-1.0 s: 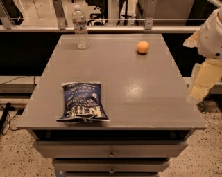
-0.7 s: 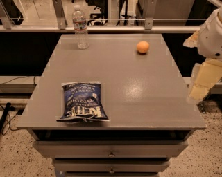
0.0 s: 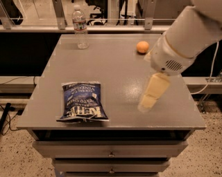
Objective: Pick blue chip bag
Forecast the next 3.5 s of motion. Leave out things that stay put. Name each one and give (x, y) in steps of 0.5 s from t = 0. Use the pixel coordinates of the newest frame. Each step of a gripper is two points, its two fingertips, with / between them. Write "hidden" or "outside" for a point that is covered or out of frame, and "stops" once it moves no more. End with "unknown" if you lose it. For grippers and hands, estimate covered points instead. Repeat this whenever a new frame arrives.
blue chip bag: (83, 102) (83, 102) (83, 102) (83, 102) (81, 102) (78, 97) (73, 80) (68, 63)
robot gripper: (143, 110)/(145, 58) (122, 115)/(128, 66) (102, 122)/(113, 73) (90, 126)/(104, 81) (85, 120)/(95, 92) (81, 106)/(86, 96) (75, 87)/(79, 80) (69, 68)/(71, 64)

